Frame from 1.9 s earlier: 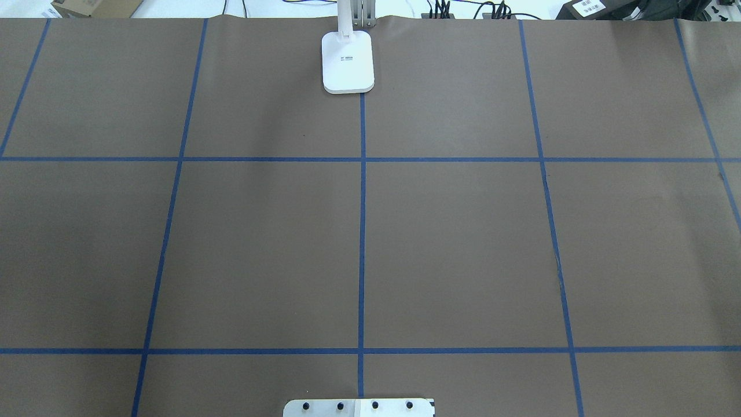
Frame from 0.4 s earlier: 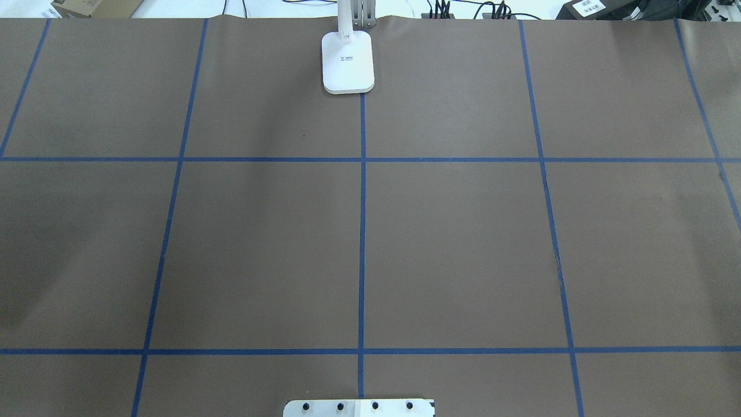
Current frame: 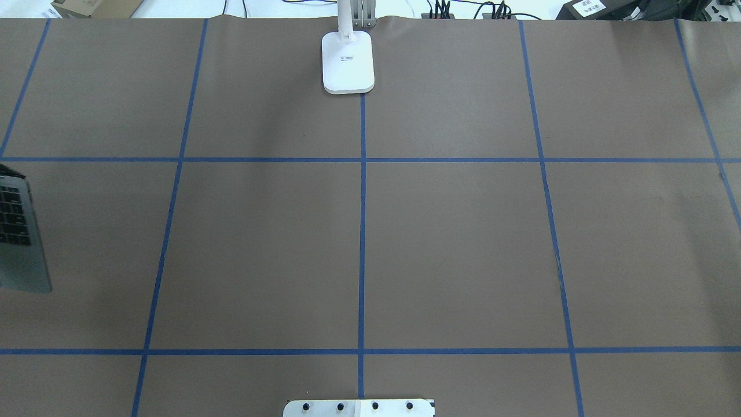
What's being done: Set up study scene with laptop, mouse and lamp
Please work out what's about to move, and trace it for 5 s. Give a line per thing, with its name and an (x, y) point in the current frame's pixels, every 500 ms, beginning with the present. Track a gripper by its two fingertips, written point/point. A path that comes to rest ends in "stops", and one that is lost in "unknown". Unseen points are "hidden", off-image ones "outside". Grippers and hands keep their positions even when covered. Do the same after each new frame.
grey open laptop: (12, 220) (69, 176) (153, 170) (193, 175) (228, 176) (244, 167) (258, 159) (265, 152) (271, 153) (277, 154) (278, 155)
robot's left gripper: outside outside (83, 85)/(84, 82) (146, 88)/(147, 85) (178, 99)/(179, 96) (196, 94)/(196, 92) (216, 80)/(217, 78) (228, 72)/(229, 70) (243, 71)/(244, 69) (252, 77)/(252, 75) (254, 80)/(254, 78)

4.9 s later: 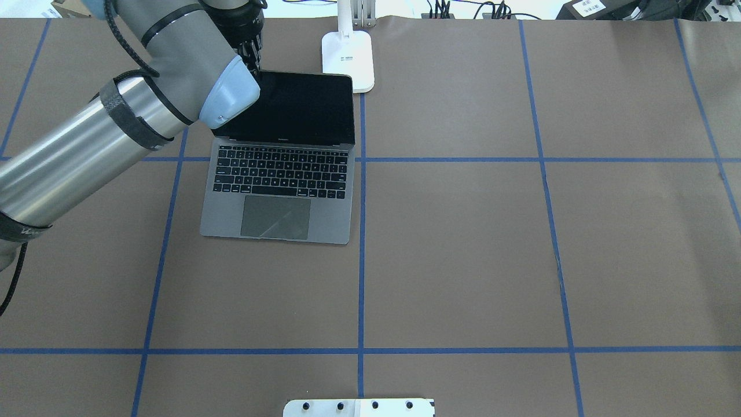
robot's left gripper: (254, 79)/(255, 77) (253, 81)/(254, 79) (246, 88)/(248, 76) (224, 80)/(233, 38) (174, 88)/(192, 43) (128, 102)/(158, 58) (145, 115)/(178, 72) (162, 131)/(197, 91) (155, 148)/(199, 113) (110, 179)/(164, 156) (106, 181)/(160, 159)

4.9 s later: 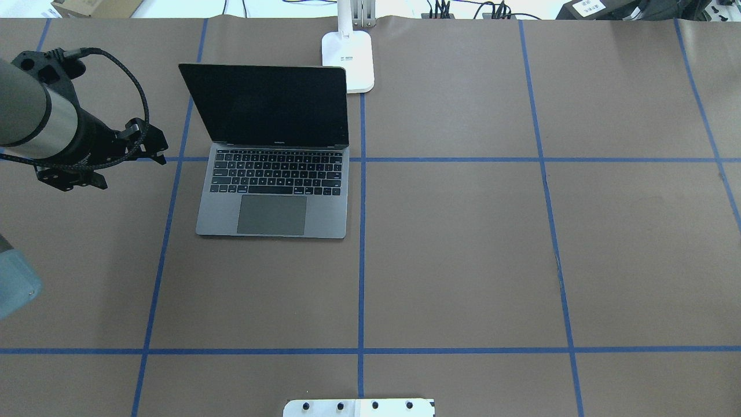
robot's left gripper: (106, 181)/(160, 159) (106, 181)/(161, 159) (106, 181)/(161, 159) (107, 181)/(161, 159) (107, 181)/(161, 159) (107, 181)/(161, 159) (107, 181)/(162, 159) (108, 182)/(162, 160) (106, 182)/(161, 161) (98, 180)/(153, 163) (44, 167)/(103, 158)
robot's right gripper: outside outside outside outside outside outside outside outside outside outside (661, 191)/(661, 191)

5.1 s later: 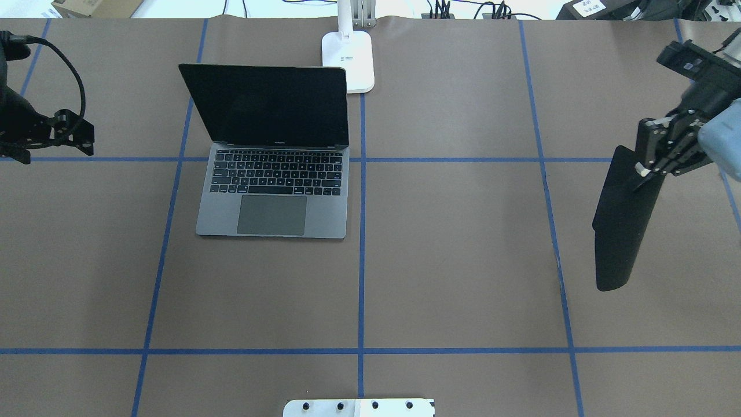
black mouse pad: (623, 217) (546, 228) (498, 220) (470, 209) (446, 204) (429, 200) (422, 200) (418, 199) stops
robot's left gripper: (28, 157)/(87, 150) outside/(17, 121) outside stops
robot's right gripper: (631, 190)/(631, 190) (545, 199)/(545, 199) (490, 188)/(490, 188) (447, 176)/(448, 176) (420, 169)/(420, 169) (403, 165)/(404, 165) (401, 167)/(401, 167) (399, 166)/(399, 166) (397, 164)/(397, 164) (386, 151)/(403, 159) (376, 121)/(413, 137)

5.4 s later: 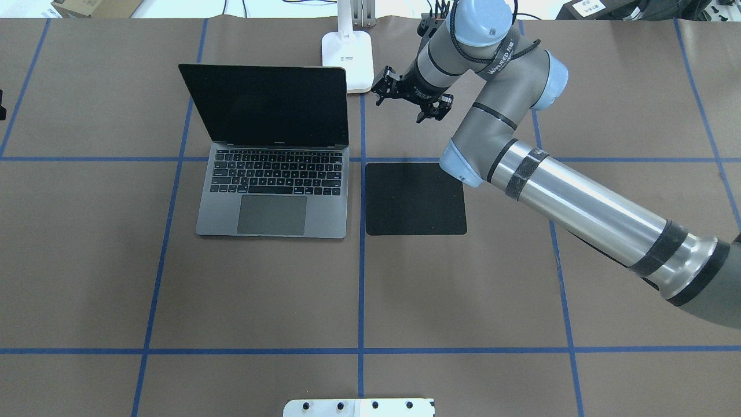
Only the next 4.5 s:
robot's right gripper: (382, 103)/(419, 118) (428, 103)/(464, 120) (493, 122)/(535, 131) (533, 148)/(578, 152) (553, 164)/(599, 167) (555, 166)/(601, 169) (554, 167)/(600, 171) (551, 172)/(597, 176) stops

